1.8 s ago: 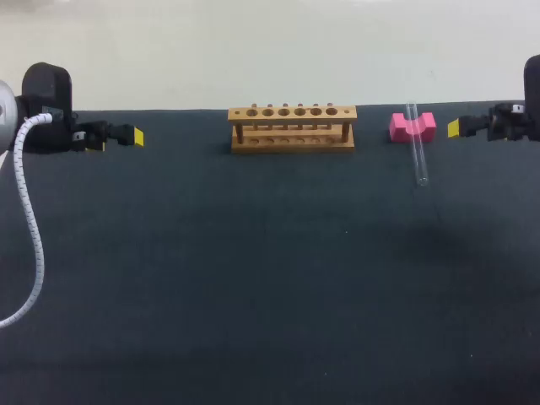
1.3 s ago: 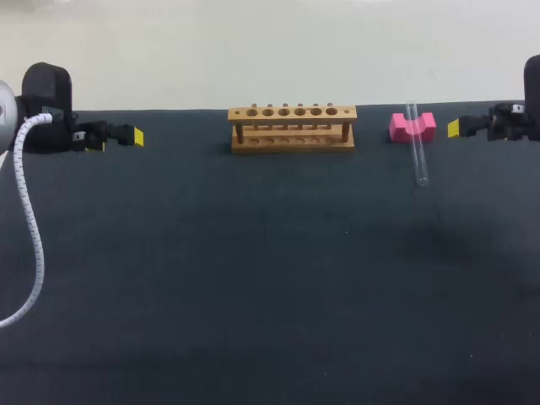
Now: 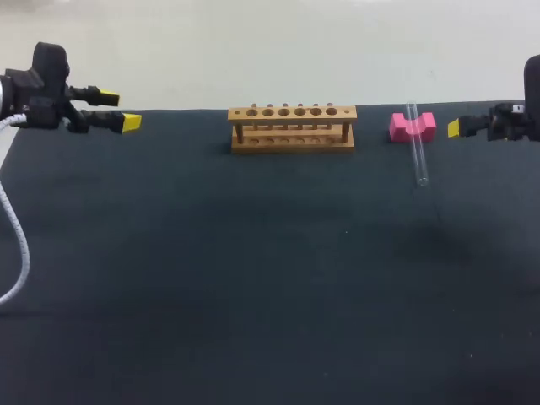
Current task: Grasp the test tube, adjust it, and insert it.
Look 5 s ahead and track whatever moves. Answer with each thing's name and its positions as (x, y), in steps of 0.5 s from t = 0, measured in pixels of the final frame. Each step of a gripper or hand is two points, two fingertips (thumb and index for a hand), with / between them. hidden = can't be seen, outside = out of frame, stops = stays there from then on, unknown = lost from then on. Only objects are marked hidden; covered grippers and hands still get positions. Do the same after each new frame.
robot's left gripper: (118, 102)/(139, 123) (135, 97)/(144, 123) (155, 100)/(158, 126) (159, 99)/(158, 125) stops
robot's right gripper: (451, 135)/(489, 138) (451, 135)/(489, 138) (451, 135)/(489, 138) (451, 135)/(489, 138) (451, 135)/(489, 138) (446, 135)/(485, 136) (434, 128)/(474, 136) (428, 118)/(468, 134) (423, 117)/(464, 134) (411, 124)/(458, 131) (401, 133)/(449, 134)

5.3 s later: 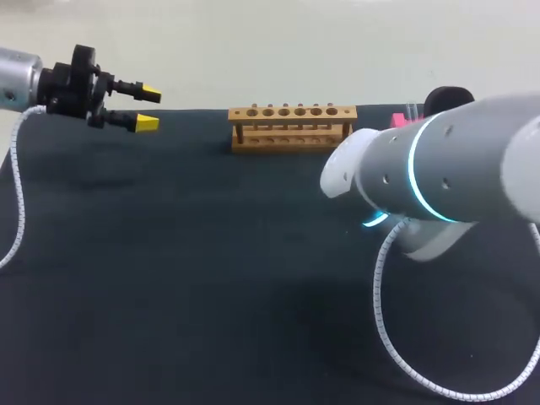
clear glass test tube: (417, 143) (417, 143) (417, 143) (417, 143) (417, 143) (417, 143) (417, 144) (420, 143) (420, 137) (409, 124) (385, 115)
robot's right gripper: (398, 136)/(445, 135) (395, 139)/(441, 139) (393, 140)/(438, 142) (392, 144)/(436, 146) (394, 147)/(438, 148) (399, 147)/(434, 148) (406, 148)/(426, 148) (413, 149)/(423, 150) (412, 143)/(422, 144) (405, 128)/(415, 130) (376, 119)/(388, 121)

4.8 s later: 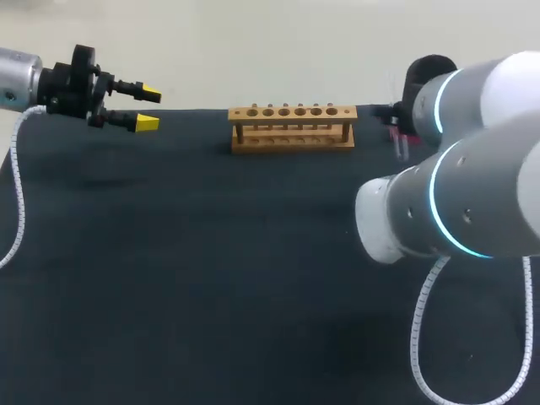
clear glass test tube: (397, 116) (367, 114) (337, 116) (321, 122) (316, 127) (316, 129) (316, 130) (316, 129) (316, 128) (317, 125) (321, 115)
robot's right gripper: (390, 121)/(401, 123) (358, 117)/(369, 119) (330, 122)/(341, 124) (309, 130)/(320, 132) (308, 136)/(318, 137) (306, 138)/(316, 140) (306, 139)/(316, 141) (306, 140)/(315, 143) (304, 143)/(314, 145) (304, 140)/(315, 142) (310, 132)/(321, 134)

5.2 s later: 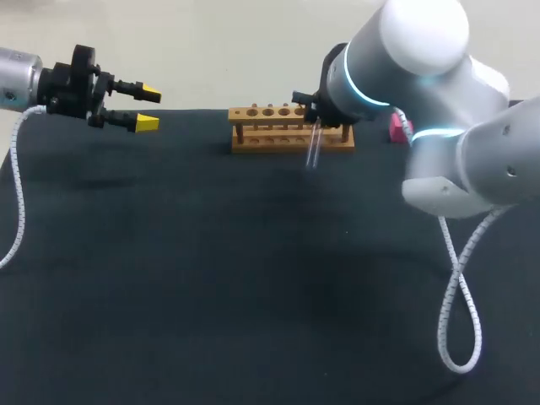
clear glass test tube: (322, 109) (332, 108) (340, 107) (343, 110) (343, 113) (344, 113) (343, 115) (340, 121) (333, 125) (326, 125) (321, 125)
human hand: outside outside outside outside (356, 75)/(340, 76) (364, 77)/(349, 69) (380, 69)/(367, 48) outside outside outside outside
robot's right gripper: (312, 124)/(323, 126) (321, 119)/(332, 121) (331, 119)/(343, 121) (335, 118)/(346, 120) (334, 119)/(346, 122) (334, 120)/(346, 122) (334, 119)/(346, 122) (331, 127)/(342, 128) (326, 134)/(337, 133) (322, 137)/(332, 137) (317, 140)/(327, 140)

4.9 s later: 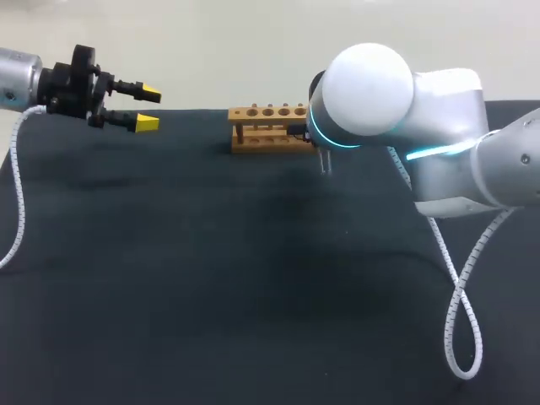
clear glass test tube: (321, 124) (321, 128) (320, 132) (320, 133) (319, 126) (323, 114) (334, 107) (337, 103) (339, 103) (340, 95) (338, 79)
robot's right gripper: (317, 139)/(328, 139) (316, 143)/(326, 143) (314, 149)/(325, 149) (314, 149)/(324, 150) (308, 138)/(319, 140) (315, 122)/(326, 124) (326, 114)/(338, 116) (330, 112)/(342, 114) (331, 112)/(343, 114) (334, 102)/(345, 104) (328, 84)/(340, 85)

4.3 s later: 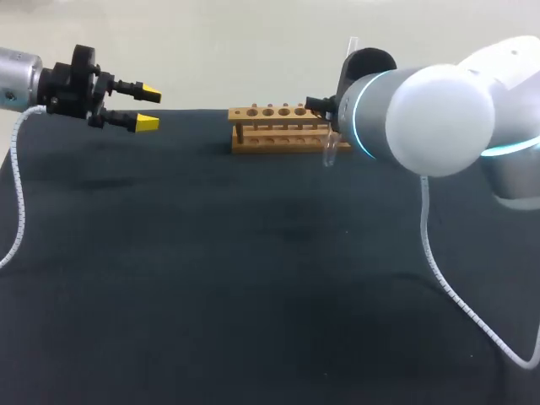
clear glass test tube: (341, 102) (339, 86) (337, 69) (335, 55) (329, 54) (323, 53) (322, 56) (322, 63) (321, 70) (319, 80) (318, 89)
robot's right gripper: (331, 112)/(343, 114) (330, 94)/(341, 95) (330, 66)/(342, 67) (326, 54)/(339, 55) (314, 48)/(326, 49) (313, 55)/(324, 56) (317, 62)/(328, 63) (317, 68)/(328, 68) (316, 74)/(327, 75) (314, 85)/(324, 85) (312, 94)/(323, 95)

